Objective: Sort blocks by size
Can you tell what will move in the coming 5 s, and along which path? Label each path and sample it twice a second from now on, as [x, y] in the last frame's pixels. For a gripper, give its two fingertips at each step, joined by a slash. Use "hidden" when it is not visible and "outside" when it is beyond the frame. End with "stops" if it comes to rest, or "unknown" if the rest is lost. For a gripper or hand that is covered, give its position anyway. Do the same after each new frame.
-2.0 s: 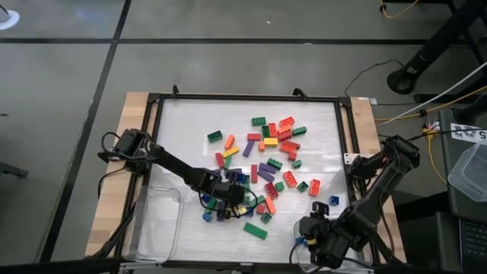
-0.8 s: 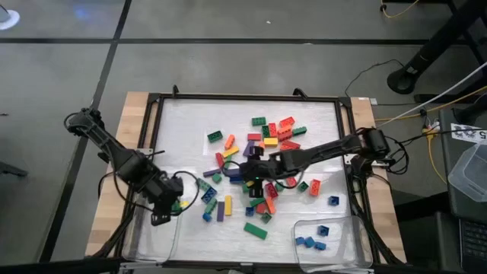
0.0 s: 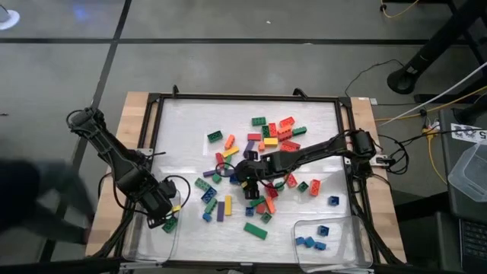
blue 2x4 brick: [238, 178] [237, 178] [233, 177] [208, 183] [186, 190] [171, 200] [165, 207] [157, 217] stops
robot's left gripper: [157, 203]/[160, 214] [158, 203]/[161, 214] [165, 197]/[167, 208] [163, 189]/[165, 201] [159, 175]/[162, 186] [163, 163]/[166, 173] [164, 163]/[167, 173] [176, 162]/[178, 174] [195, 175]/[194, 187] [202, 179]/[199, 190] [204, 183]/[200, 192]
robot's right gripper: [241, 184]/[241, 172] [240, 181]/[241, 170] [237, 180]/[237, 174] [211, 187]/[211, 179] [190, 195]/[189, 186] [173, 205]/[172, 197] [173, 207]/[171, 195] [196, 197]/[194, 185] [234, 185]/[232, 172] [263, 176]/[262, 163] [278, 172]/[277, 159]

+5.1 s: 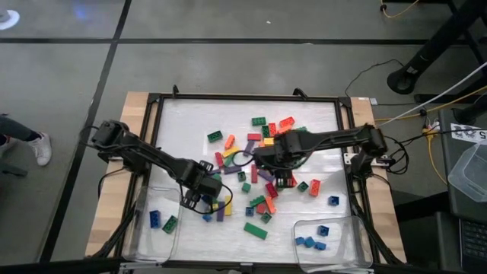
robot's left gripper: [205, 183]/[200, 193] [208, 179]/[203, 189] [206, 183]/[203, 189] [202, 178]/[201, 184] [188, 185]/[188, 192] [162, 204]/[165, 211] [161, 204]/[165, 214] [163, 207]/[166, 216] stops
robot's right gripper: [280, 171]/[280, 159] [290, 176]/[291, 165] [282, 200]/[282, 188] [273, 203]/[275, 191] [279, 193]/[281, 182] [281, 189]/[281, 178] [281, 190]/[280, 178] [280, 191]/[279, 180] [277, 191]/[276, 182] stops

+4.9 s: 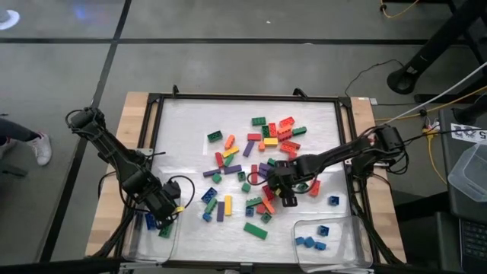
small green cube: [216, 178] [216, 178] [216, 178] [216, 178] hidden hidden hidden hidden hidden hidden [252, 194]
robot's left gripper: [165, 206]/[168, 215] [175, 200]/[178, 209] [201, 186]/[204, 194] [217, 164]/[219, 172] [220, 162]/[223, 170] [212, 171]/[216, 179] [214, 174]/[217, 181] [220, 174]/[223, 182] [222, 175]/[226, 182] [225, 180]/[228, 185] [253, 196]/[252, 201]
robot's right gripper: [279, 194]/[277, 186] [276, 194]/[275, 188] [282, 196]/[280, 189] [301, 221]/[300, 213] [314, 248]/[315, 239] [315, 246]/[316, 236] [316, 246]/[318, 230] [315, 245]/[317, 230] [313, 244]/[315, 229] [313, 235]/[315, 220] [282, 207]/[284, 193]

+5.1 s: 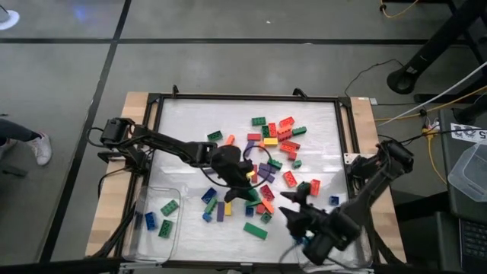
small green cube: [252, 194] [251, 205] [253, 209] [253, 211] hidden hidden hidden hidden [307, 250] stops
robot's left gripper: [256, 196]/[254, 201] [254, 207]/[251, 212] [256, 210]/[252, 216] [256, 211]/[250, 219] [251, 199]/[245, 209] [241, 188]/[238, 196] [239, 186]/[236, 194] [216, 164]/[215, 174] [206, 165]/[206, 175] [209, 164]/[210, 173] [209, 166]/[210, 170]
robot's right gripper: [278, 206]/[280, 192] [257, 209]/[253, 194] [254, 216]/[248, 202] [252, 214]/[249, 207] [274, 219]/[271, 210] [306, 240]/[306, 230] [312, 253]/[314, 240] [311, 233]/[313, 219] [306, 194]/[307, 179] [285, 181]/[286, 169] [278, 167]/[283, 158]

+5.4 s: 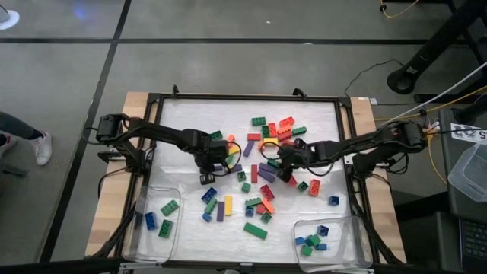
green 2x4 brick: [166, 228] [166, 228] [166, 228] [164, 233] [161, 240] stops
long purple block: [215, 169] [202, 183] hidden hidden hidden hidden [170, 210] [170, 210] [170, 210] hidden hidden
long green brick: [275, 164] [275, 164] [275, 164] [268, 162] [256, 158] [237, 158] [239, 171] [239, 174] hidden hidden hidden
robot's left gripper: [211, 170]/[211, 172] [195, 182]/[195, 184] [171, 204]/[171, 207] [164, 206]/[166, 213] [181, 190]/[182, 199] [197, 170]/[202, 178] [229, 170]/[232, 179] [237, 169]/[239, 177] [220, 178]/[220, 182] [171, 203]/[172, 208] [159, 199]/[162, 207]
robot's right gripper: [278, 164]/[283, 156] [277, 165]/[281, 156] [277, 169]/[281, 161] [276, 169]/[279, 163] [255, 163]/[256, 159] [237, 164]/[237, 159] [238, 178]/[237, 172] [239, 179]/[238, 173] [240, 175]/[240, 167] [260, 176]/[261, 168] [267, 177]/[270, 170]

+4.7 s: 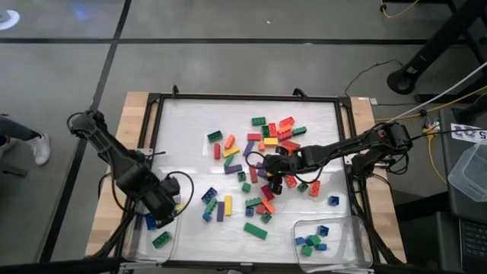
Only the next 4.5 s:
long purple block: [266, 175] [266, 175] [264, 175] [263, 175] [263, 174] [263, 174] [263, 174] [263, 174] [249, 176] [236, 177]
robot's left gripper: [164, 205]/[166, 210] [158, 198]/[162, 206] [159, 199]/[163, 207] [162, 198]/[165, 206] [164, 200]/[167, 208] [165, 198]/[169, 207] [166, 198]/[169, 207] [173, 195]/[176, 203] [203, 187]/[203, 197] [222, 175]/[219, 184]
robot's right gripper: [265, 176]/[267, 169] [267, 177]/[270, 170] [269, 180]/[272, 174] [267, 181]/[270, 174] [268, 180]/[271, 173] [267, 179]/[270, 172] [267, 181]/[270, 174] [267, 182]/[270, 176] [259, 181]/[260, 176] [242, 183]/[243, 177]

